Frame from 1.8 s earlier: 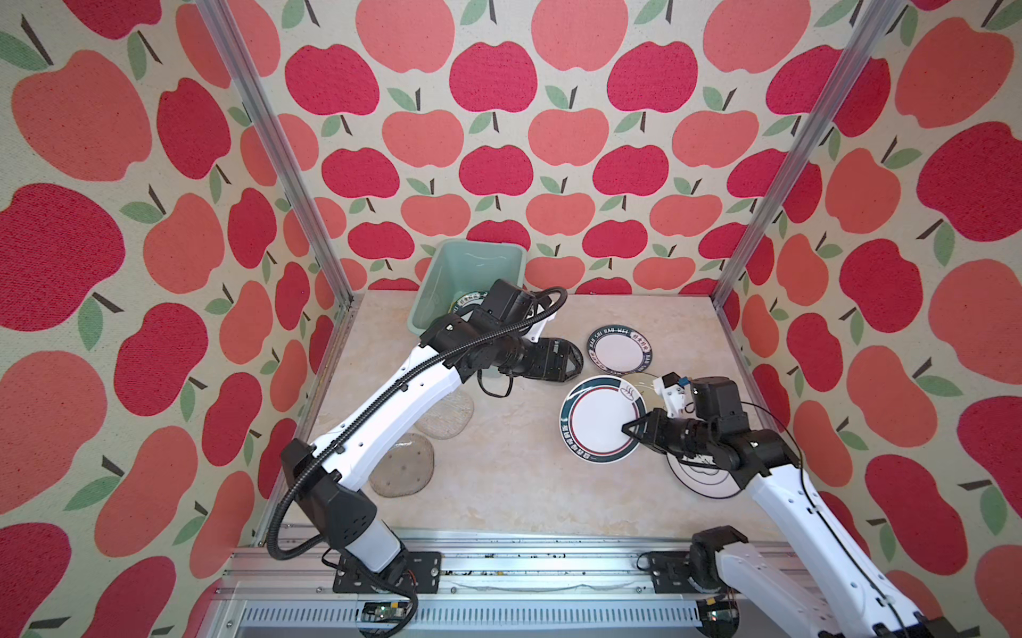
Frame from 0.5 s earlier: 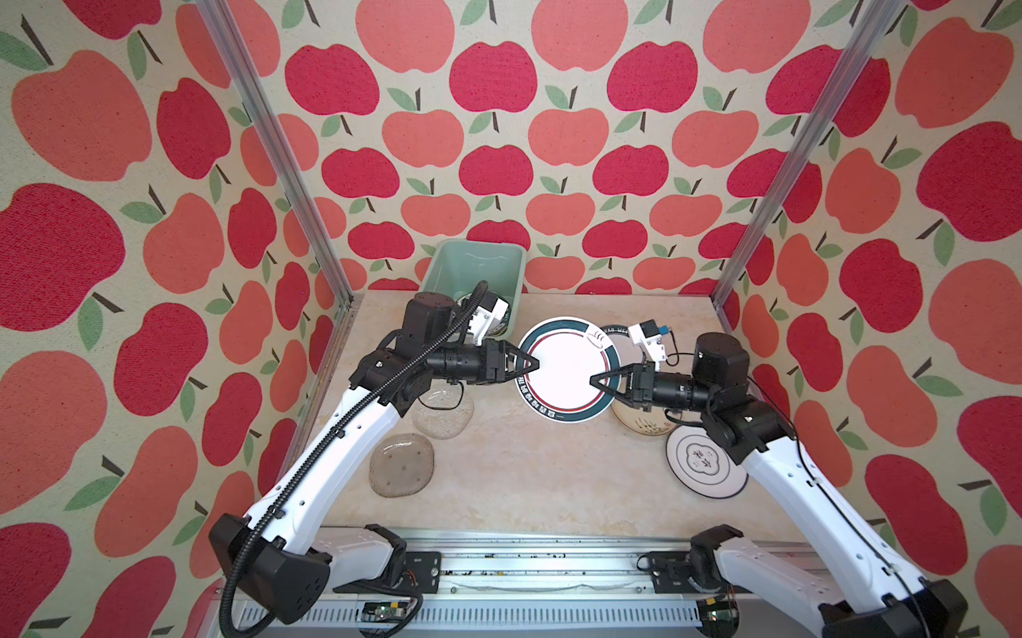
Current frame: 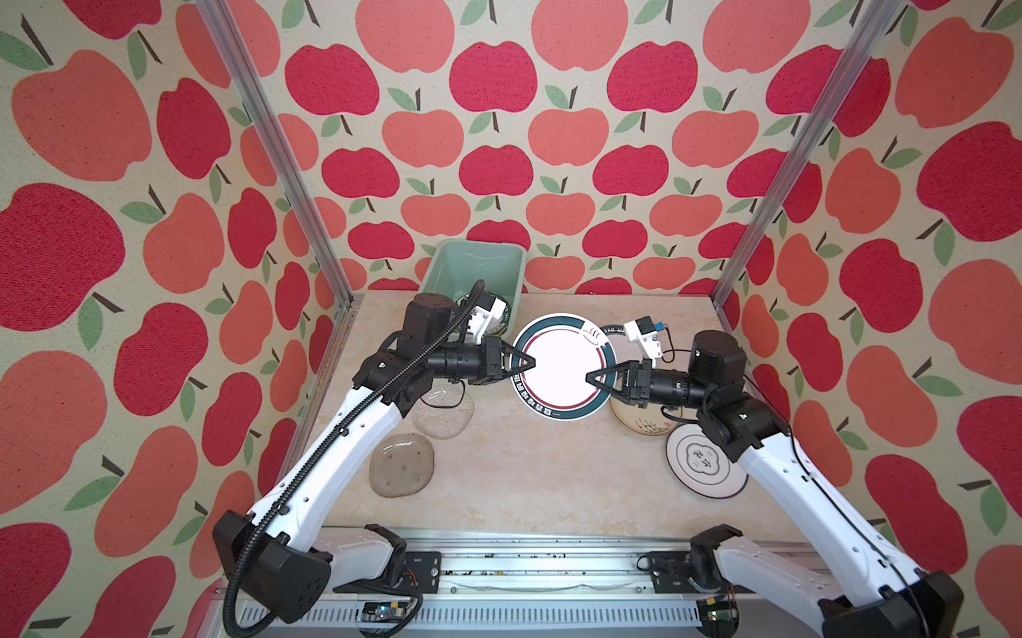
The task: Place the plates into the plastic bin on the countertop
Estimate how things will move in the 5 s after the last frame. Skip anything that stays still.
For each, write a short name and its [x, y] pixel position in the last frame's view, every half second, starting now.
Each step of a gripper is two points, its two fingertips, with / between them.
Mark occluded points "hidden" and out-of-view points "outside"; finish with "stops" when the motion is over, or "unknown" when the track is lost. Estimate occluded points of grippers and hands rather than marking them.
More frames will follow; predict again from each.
white plate with green and red rim: [562, 367] [553, 344] [529, 311] [480, 265] [478, 257] [481, 268] [477, 279] [476, 293] [478, 303] [481, 309] [481, 312]
left gripper: [535, 360]/[535, 365] [527, 342]/[527, 347] [507, 316]/[507, 321] [468, 277]/[468, 281] [474, 261]/[474, 266] [496, 268]/[496, 273] [491, 276]/[491, 281] [490, 286]/[490, 290] [491, 293]/[491, 298] [492, 298]/[492, 303] [490, 295]/[490, 309]
right gripper: [584, 375]/[586, 381] [601, 357]/[606, 367] [616, 340]/[624, 353] [626, 329]/[634, 343] [626, 329]/[633, 343] [628, 334]/[636, 347] stops

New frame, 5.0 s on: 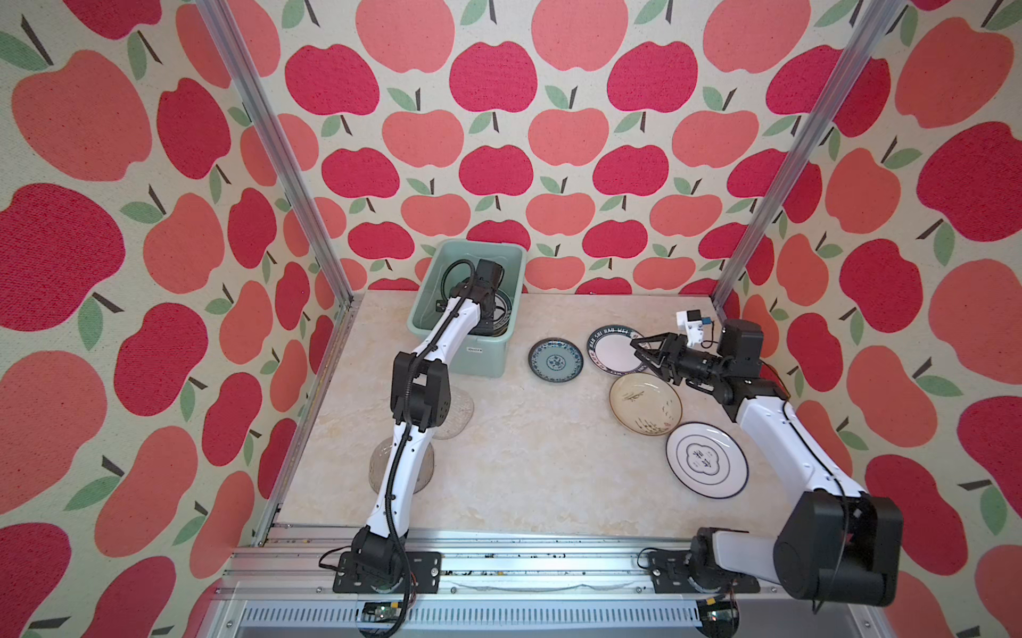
white plate with lettered green rim: [620, 349] [620, 349] [620, 349] [620, 349] [620, 349] [620, 349] [619, 349] [615, 349] [618, 340] [621, 301] [576, 335]
left gripper: [490, 295]/[490, 309] [487, 287]/[485, 309] [490, 262]/[487, 289] [533, 247]/[543, 271] [564, 276]/[571, 297] [589, 298]/[594, 317] [588, 298]/[595, 318] [580, 295]/[589, 314] [577, 282]/[586, 301] [552, 287]/[565, 306] [536, 322]/[542, 337]
right gripper: [631, 340]/[636, 354] [629, 341]/[636, 354] [632, 348]/[642, 360] [636, 351]/[645, 365] [645, 353]/[657, 368] [652, 354]/[664, 369] [646, 355]/[655, 367] [642, 357]/[645, 362] [645, 345]/[647, 349] [653, 308]/[655, 313] [610, 335]/[612, 340]

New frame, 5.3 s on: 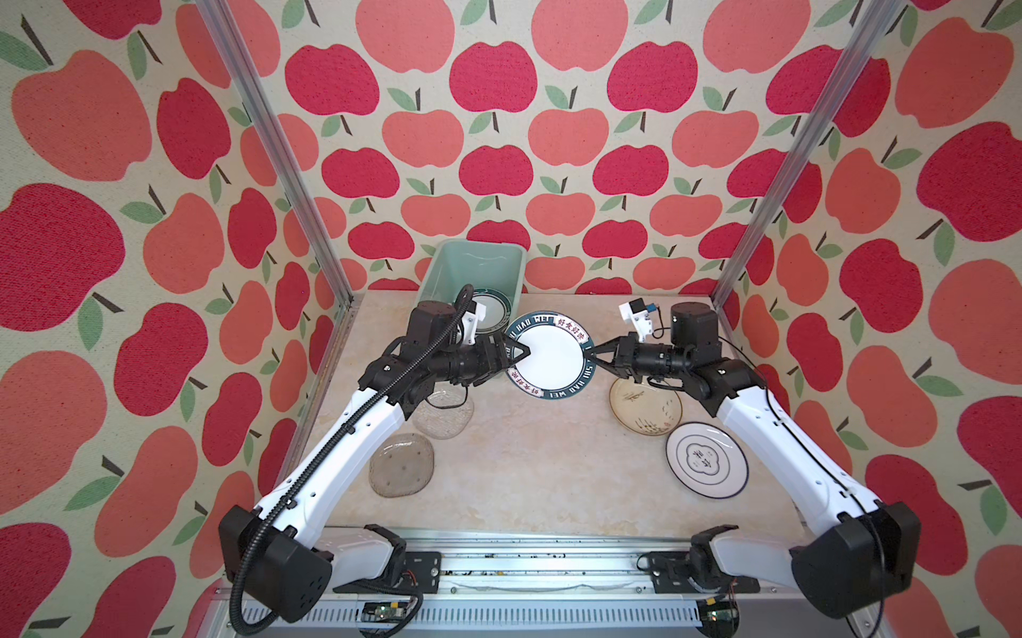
white plate with lettered green rim: [549, 356] [546, 359] [544, 352] [538, 341] [516, 317] [493, 292] [478, 279] [474, 282] [470, 285] [472, 291] [477, 300]
left gripper: [525, 343]/[529, 356] [528, 351]/[529, 357] [531, 350]/[531, 356] [524, 344]/[524, 349] [503, 324]/[503, 329] [482, 304]/[482, 309] [471, 292]/[471, 296] [476, 291]/[476, 296] [480, 290]/[480, 295] [483, 293]/[483, 298] [489, 296]/[489, 301]
right gripper: [584, 351]/[586, 356] [580, 355]/[582, 360] [581, 350]/[583, 355] [581, 344]/[585, 351] [596, 343]/[601, 353] [611, 342]/[618, 355] [618, 343]/[626, 357] [615, 346]/[622, 360] [612, 350]/[617, 363] stops

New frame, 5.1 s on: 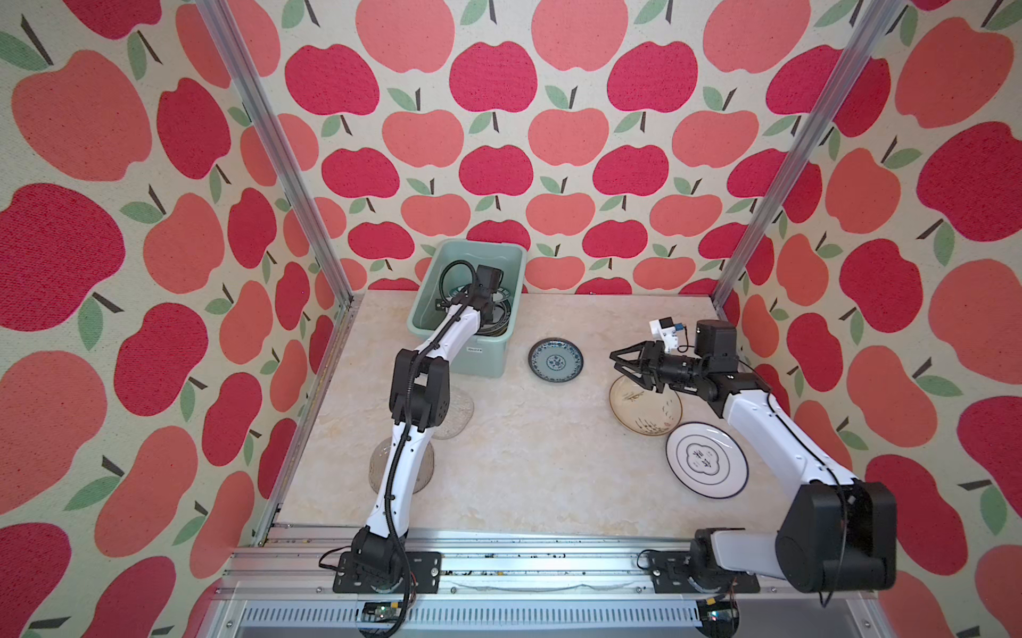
white plate with thin dark rim: [706, 459] [706, 459] [706, 459] [706, 459] [706, 459] [706, 459] [706, 459] [705, 459] [704, 459] [682, 472] [642, 485]
left gripper: [490, 297]/[490, 301] [491, 297]/[491, 305] [485, 292]/[485, 310] [501, 301]/[504, 323] [523, 315]/[529, 338] [545, 329]/[554, 353] [549, 353]/[562, 374] [550, 368]/[564, 388] [551, 368]/[565, 391] [555, 368]/[570, 389] [559, 375]/[577, 399]
right gripper: [610, 352]/[615, 365] [609, 351]/[614, 364] [608, 351]/[613, 364] [630, 359]/[640, 374] [657, 370]/[673, 388] [684, 381]/[706, 401] [713, 405]/[741, 435] [726, 420]/[758, 459] [717, 418]/[746, 458] [691, 427]/[720, 462] [648, 448]/[682, 474]

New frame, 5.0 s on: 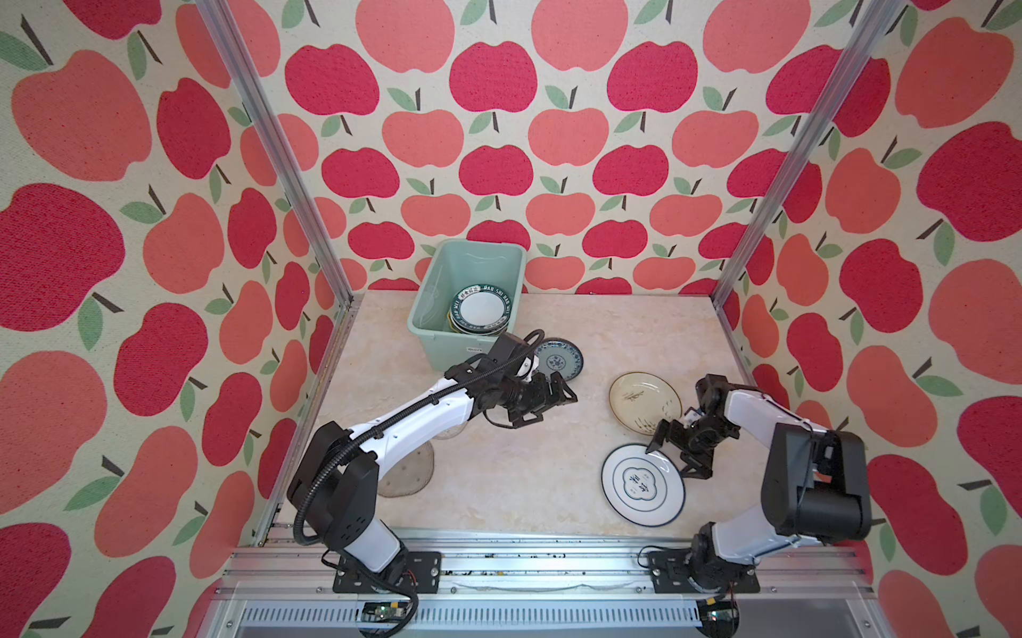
white plate with thin dark rim: [642, 485] [623, 489] [605, 493] [600, 493] [598, 490] [588, 477] [579, 459] [581, 455] [591, 442] [595, 419] [584, 397]
left gripper: [559, 375]/[577, 399] [569, 413]/[563, 439] [579, 450]/[549, 479] [591, 455]/[557, 483] [590, 451]/[556, 476] [589, 453]/[551, 476] [592, 454]/[548, 477] [592, 453]/[548, 475] [589, 435]/[548, 457] [555, 404]/[531, 420] [514, 382]/[507, 394]
right gripper: [648, 448]/[682, 474] [631, 464]/[665, 485] [613, 479]/[648, 497] [608, 483]/[644, 501] [609, 484]/[640, 503] [606, 474]/[628, 490] [600, 459]/[615, 472] [602, 458]/[610, 466] [613, 443]/[614, 448] [620, 419]/[620, 424] [610, 398]/[610, 403]

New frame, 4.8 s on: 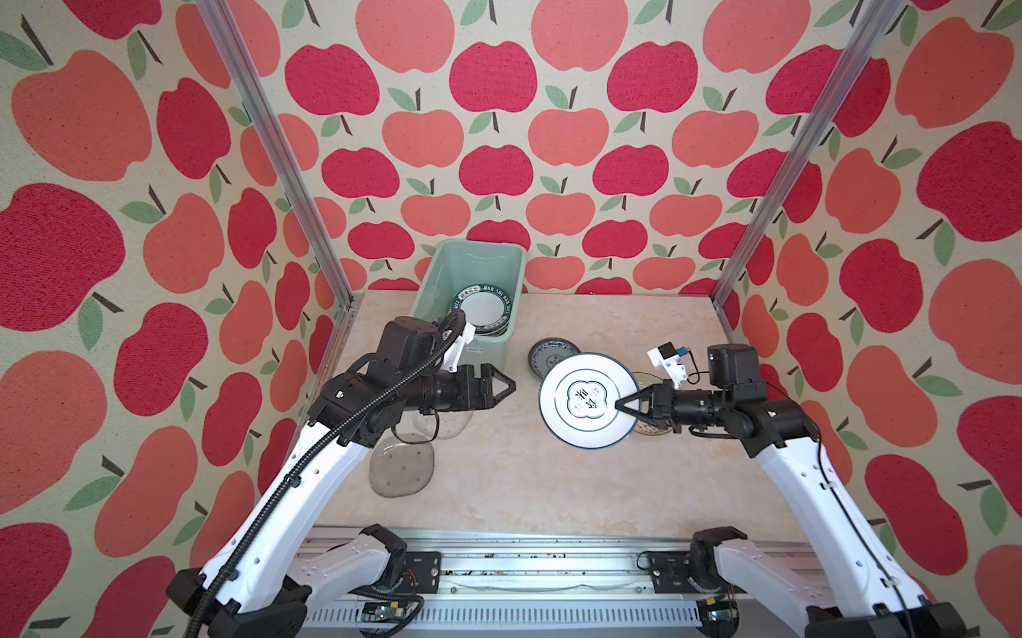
white plate with thin dark rim: [589, 400] [575, 392] [568, 387] [556, 391] [549, 392] [547, 390] [545, 388] [539, 376] [505, 310] [475, 262] [477, 258]
left gripper: [514, 383]/[506, 396] [513, 382]/[509, 391] [518, 376]/[514, 384] [523, 372]/[521, 380] [525, 374]/[523, 381] [527, 375]/[526, 380] [528, 377]/[528, 382] [522, 366]/[522, 371] [488, 311]/[488, 315] [467, 275]/[467, 279] [497, 260]/[497, 265]
right gripper: [615, 402]/[615, 407] [602, 393]/[602, 398] [595, 388]/[595, 393] [583, 391]/[583, 396] [575, 392]/[575, 397] [572, 391]/[572, 396] [571, 390]/[572, 396] [579, 377]/[584, 387] [624, 352]/[632, 367] [629, 361]/[636, 377] [629, 362]/[636, 378]

